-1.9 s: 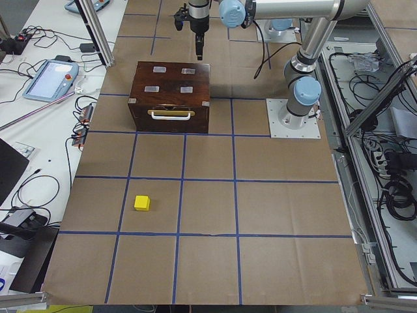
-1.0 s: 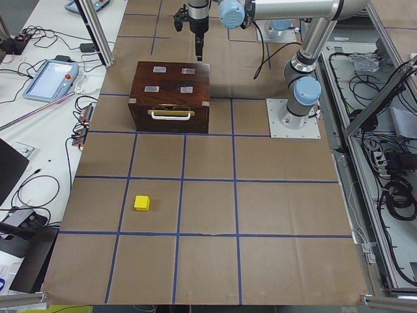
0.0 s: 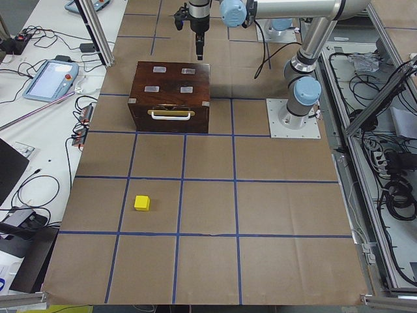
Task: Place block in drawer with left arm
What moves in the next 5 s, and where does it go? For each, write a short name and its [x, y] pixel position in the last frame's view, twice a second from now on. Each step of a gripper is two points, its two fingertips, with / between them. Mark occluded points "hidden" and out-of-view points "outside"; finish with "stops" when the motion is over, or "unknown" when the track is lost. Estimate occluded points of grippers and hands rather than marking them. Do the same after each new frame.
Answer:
robot's left gripper: [200, 60]/[201, 47] [198, 65]/[199, 52] [189, 92]/[191, 76] [184, 124]/[184, 106] [175, 130]/[176, 111] [171, 133]/[173, 114] [167, 132]/[169, 114] [166, 134]/[168, 115] [167, 135]/[169, 116] [168, 135]/[169, 117] [170, 138]/[171, 119]

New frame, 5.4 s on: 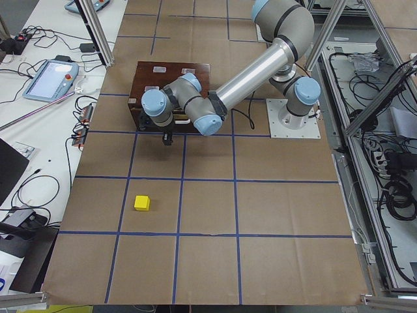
wooden drawer with white handle: [170, 102] [169, 108] [169, 114] [168, 120] [168, 124] [167, 127] [167, 130] stops
robot's left gripper: [171, 141]/[172, 122] [174, 150]/[174, 131] [176, 157]/[176, 138] [176, 163]/[176, 143] [175, 168]/[175, 149] [173, 171]/[175, 152] [174, 175]/[176, 155] [171, 178]/[172, 158] [156, 197]/[158, 176] [141, 211]/[144, 190] [132, 210]/[137, 189]

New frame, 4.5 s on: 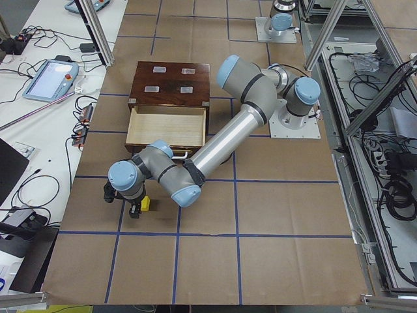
yellow block: [142, 203] [142, 203] [143, 203] [143, 203] [143, 203] [150, 183] [158, 159] [166, 136] [167, 125] [168, 126] [169, 130]
robot's left gripper: [139, 211]/[143, 190] [132, 209]/[137, 189] [135, 208]/[140, 189] [137, 211]/[142, 192] [140, 213]/[145, 194] [146, 210]/[149, 198] [149, 192]/[152, 180] [168, 148]/[170, 136] [170, 131]/[172, 120] [172, 134]/[174, 124] [173, 137]/[175, 127]

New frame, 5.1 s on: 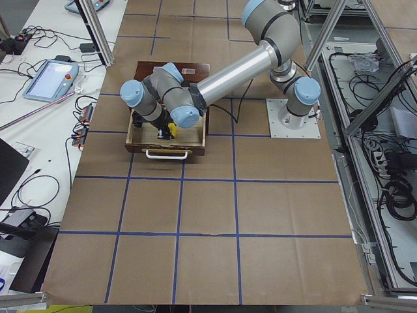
robot's left gripper: [173, 137]/[175, 127] [173, 137]/[175, 127] [171, 138]/[173, 121] [170, 121]/[173, 103] [184, 80]/[185, 65] [200, 58]/[199, 44] [203, 52]/[204, 39] [198, 55]/[198, 43] [197, 56]/[197, 44] [197, 58]/[197, 45] [196, 61]/[196, 48]

